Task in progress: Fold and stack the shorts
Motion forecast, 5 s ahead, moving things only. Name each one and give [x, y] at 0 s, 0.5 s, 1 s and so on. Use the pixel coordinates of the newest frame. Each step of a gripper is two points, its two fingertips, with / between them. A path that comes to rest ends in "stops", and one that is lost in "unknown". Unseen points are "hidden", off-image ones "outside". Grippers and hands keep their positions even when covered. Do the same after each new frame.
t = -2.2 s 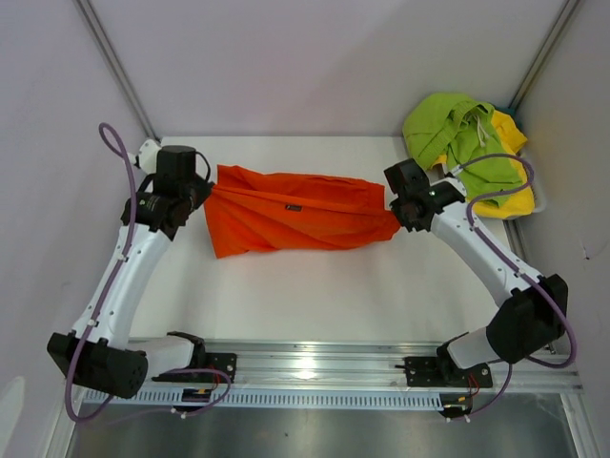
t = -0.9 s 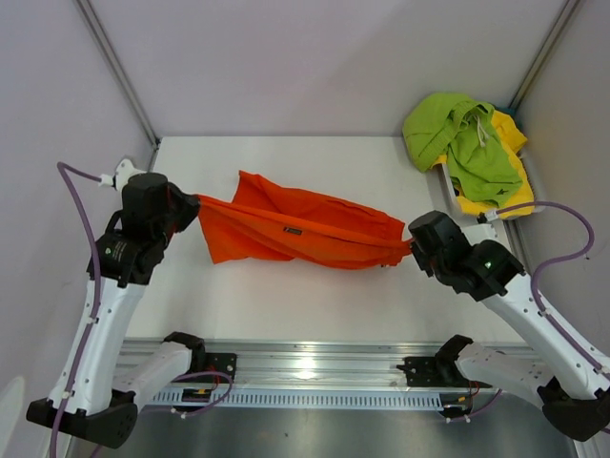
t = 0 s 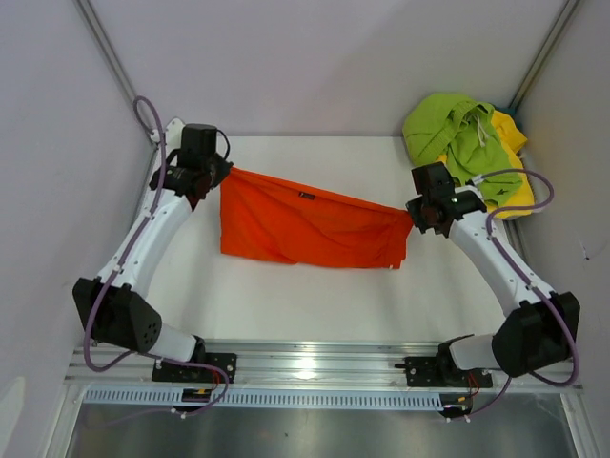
orange shorts: [307, 225] [311, 218] [315, 217] [315, 217] [315, 217] [315, 217] [315, 217] [315, 217] [315, 217] [326, 221] [340, 226]
robot's left gripper: [222, 167]/[222, 167] [236, 159]/[236, 159] [222, 165]/[241, 144] [220, 163]/[246, 145] [282, 194]/[312, 188] [308, 205]/[337, 202] [331, 207]/[360, 207] [332, 218]/[359, 223] [332, 218]/[359, 223] [336, 220]/[363, 226] [304, 202]/[334, 202]
robot's right gripper: [415, 214]/[415, 214] [407, 202]/[407, 202] [404, 185]/[417, 206] [410, 194]/[430, 214] [401, 237]/[416, 260] [388, 237]/[399, 263] [392, 233]/[400, 258] [397, 228]/[401, 249] [395, 237]/[397, 244] [407, 220]/[407, 220] [426, 231]/[427, 231]

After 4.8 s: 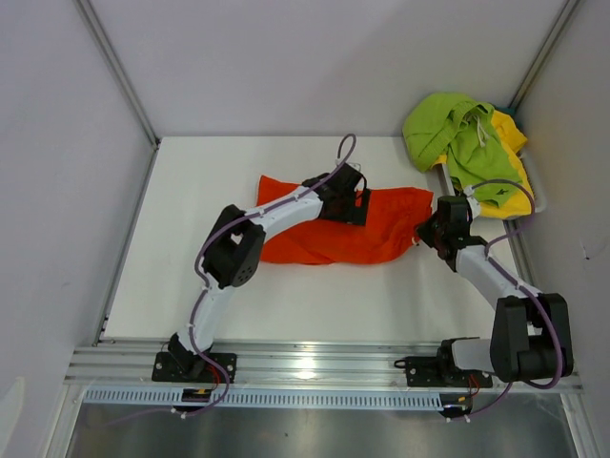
orange shorts: [336, 224] [343, 228] [337, 228] [340, 230] [341, 231] [341, 230] [339, 229] [323, 226] [314, 225] stops
robot's left gripper: [333, 218]/[361, 223] [270, 212]/[300, 209] [269, 226]/[299, 224] [253, 232]/[282, 229] [260, 237]/[279, 233] [262, 237]/[273, 233] [269, 233]/[270, 233] stops
robot's right gripper: [419, 228]/[420, 229] [428, 230]/[428, 230] [417, 226]/[417, 226] [425, 227]/[425, 227] [426, 223]/[427, 223] [427, 222]/[427, 222] [415, 211]/[416, 211] [349, 186]/[349, 186] [299, 217]/[300, 216] [294, 216]/[294, 216] [290, 217]/[294, 215]

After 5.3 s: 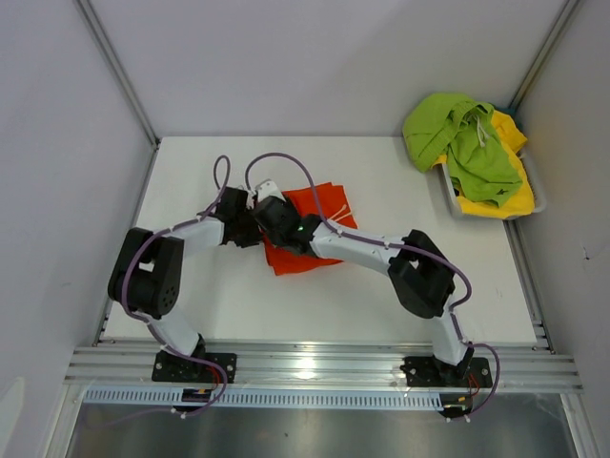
orange shorts: [309, 229] [308, 230] [308, 230] [306, 228] [286, 216] [275, 213] [269, 213] [255, 205] [241, 188] [226, 175] [212, 175]
robot's left gripper: [259, 242]/[263, 240] [235, 240]/[252, 229] [262, 226]/[286, 217] [265, 231]/[270, 229] [243, 217]/[248, 215] [215, 210]/[238, 199] [248, 225]/[272, 217] [247, 226]/[269, 219] [216, 199]/[237, 191] [197, 182]/[215, 170] [175, 186]/[187, 170]
robot's right gripper: [278, 231]/[292, 222] [284, 213]/[299, 208] [324, 210]/[334, 210] [329, 221]/[336, 220] [333, 222]/[340, 222] [337, 217]/[344, 217] [338, 218]/[345, 218] [349, 211]/[356, 211] [351, 213]/[358, 213] stops

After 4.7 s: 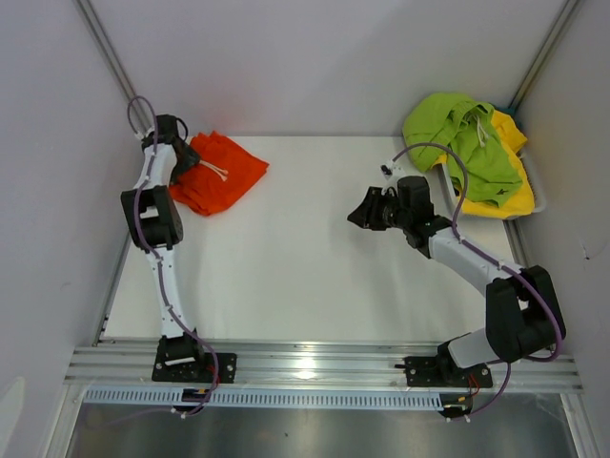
orange shorts: [214, 174] [210, 176] [210, 176] [210, 176] [210, 176] [211, 176] [217, 178] [209, 168] [192, 161] stops
robot's left gripper: [180, 182]/[195, 167] [177, 185]/[190, 168] [179, 180]/[200, 162] [187, 220]/[207, 203] [192, 219]/[209, 203] [207, 211]/[207, 211] [230, 212]/[230, 212] [227, 196]/[227, 196] [199, 188]/[199, 188] [207, 168]/[207, 168] [212, 175]/[203, 153]

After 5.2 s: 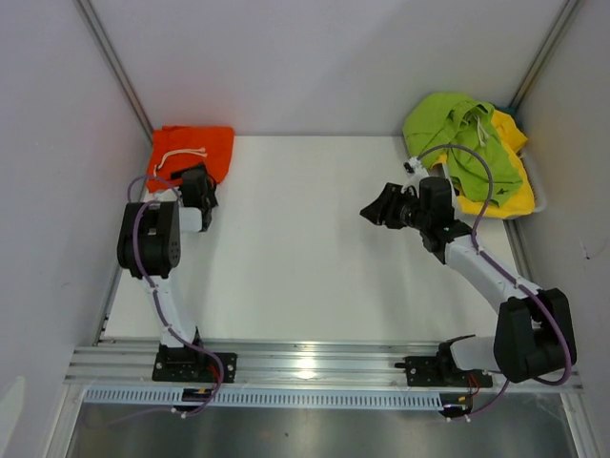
lime green shorts: [461, 144] [461, 144] [461, 144] [461, 144] [459, 142] [455, 137] [450, 135] [443, 137] stops
yellow shorts: [495, 170] [495, 170] [495, 170] [495, 170] [494, 168] [492, 163] stops
robot's left gripper: [210, 189]/[202, 164] [209, 203]/[206, 175] [218, 223]/[228, 197] [234, 233]/[254, 213] [231, 233]/[255, 216] [232, 235]/[257, 219] [232, 233]/[257, 218] [234, 233]/[259, 218] [237, 235]/[262, 221] stops
robot's right gripper: [361, 212]/[372, 213] [396, 180]/[415, 189] [445, 155]/[462, 175] [471, 186]/[486, 206] [467, 205]/[482, 225] [476, 205]/[476, 205] [538, 114]/[538, 114] [546, 106]/[546, 106] [496, 152]/[499, 157] [437, 130]/[457, 151] [418, 138]/[428, 164]

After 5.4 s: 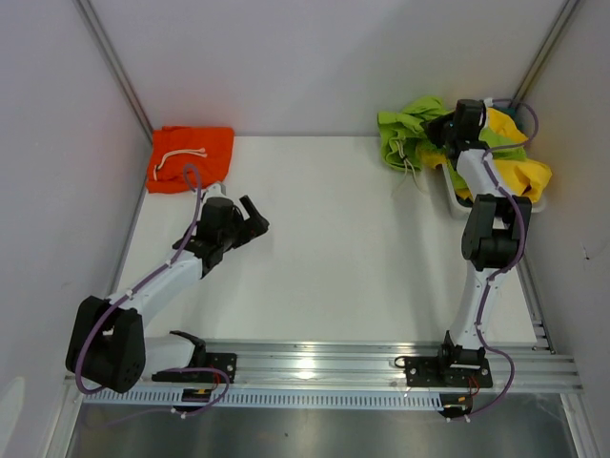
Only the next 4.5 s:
lime green shorts: [441, 140] [413, 148] [373, 169] [361, 247] [350, 262] [340, 275] [340, 274] [339, 273] [333, 266] [321, 259]
robot's left gripper: [240, 236]/[266, 223] [240, 233]/[266, 220] [223, 228]/[248, 214] [199, 245]/[223, 230] [223, 259]/[249, 248] [254, 271]/[281, 268] [252, 282]/[281, 277] [271, 282]/[278, 281] [261, 253]/[261, 253] [244, 251]/[244, 251]
robot's right gripper: [422, 125]/[422, 125] [391, 64]/[391, 64] [379, 84]/[379, 84] [318, 194]/[318, 194] [292, 241]/[292, 241] [271, 237]/[288, 240] [282, 231]/[300, 235] [329, 215]/[346, 221] [356, 224]/[376, 231] [341, 239]/[357, 243]

